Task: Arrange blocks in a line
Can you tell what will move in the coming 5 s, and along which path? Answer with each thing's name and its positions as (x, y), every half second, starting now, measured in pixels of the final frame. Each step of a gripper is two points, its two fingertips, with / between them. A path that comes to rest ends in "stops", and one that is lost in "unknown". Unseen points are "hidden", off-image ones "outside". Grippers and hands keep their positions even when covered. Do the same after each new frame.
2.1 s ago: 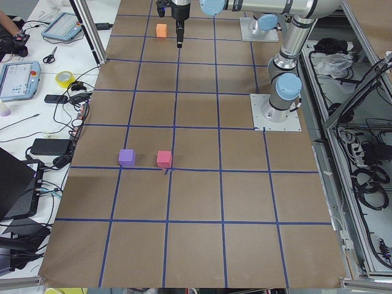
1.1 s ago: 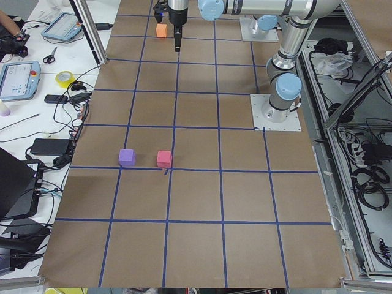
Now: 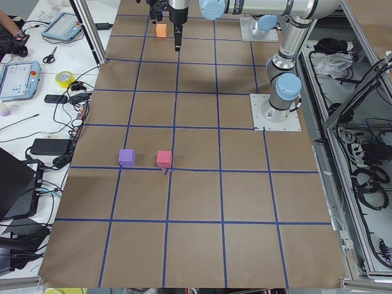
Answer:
orange block: (162, 31) (162, 31) (160, 28) (158, 26) (156, 32) (155, 46) (155, 56) (157, 58) (158, 60) stops
robot's right gripper: (155, 22)/(156, 14) (157, 31)/(158, 23) (162, 35)/(162, 28) (159, 31)/(160, 26) (155, 33)/(156, 28) (154, 51)/(156, 45) (155, 61)/(156, 55) (158, 64)/(159, 58) (159, 65)/(160, 59) stops

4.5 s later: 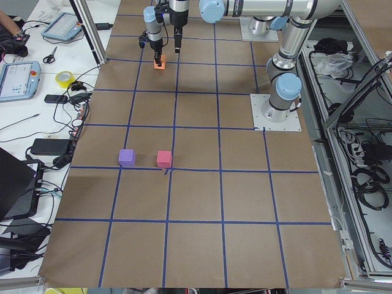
robot's left gripper: (177, 53)/(177, 41) (177, 54)/(177, 41) (176, 54)/(176, 41) (176, 54)/(176, 41) (171, 59)/(171, 47) (156, 68)/(157, 56) (151, 64)/(153, 53) (151, 61)/(154, 51) (151, 61)/(154, 51) (155, 65)/(158, 55) (157, 68)/(160, 58)
robot's right gripper: (160, 66)/(161, 61) (160, 67)/(161, 59) (158, 63)/(159, 53) (159, 33)/(160, 24) outside outside stops

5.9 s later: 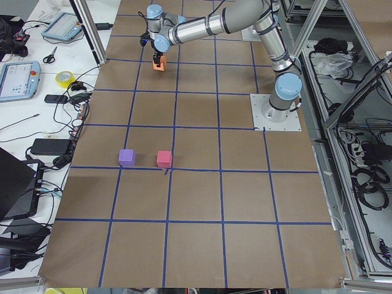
orange block: (159, 63) (151, 79) (143, 95) (138, 111) (140, 127) (142, 143) (144, 155) (145, 157) stops
robot's left gripper: (159, 68)/(161, 62) (152, 72)/(153, 67) (138, 95)/(138, 89) (139, 125)/(138, 117) (138, 140)/(139, 132) (142, 155)/(143, 146) (144, 160)/(145, 151) (145, 163)/(146, 154) stops

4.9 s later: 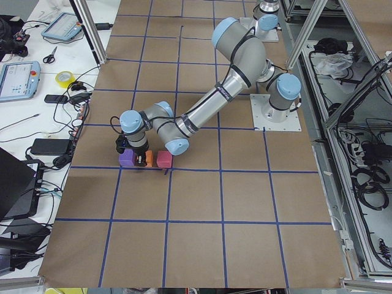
robot's left gripper: (145, 164)/(146, 155) (145, 165)/(147, 150) (144, 155)/(147, 139) (152, 126)/(154, 110) (163, 89)/(164, 74) (171, 61)/(171, 49) (179, 52)/(179, 40) stops

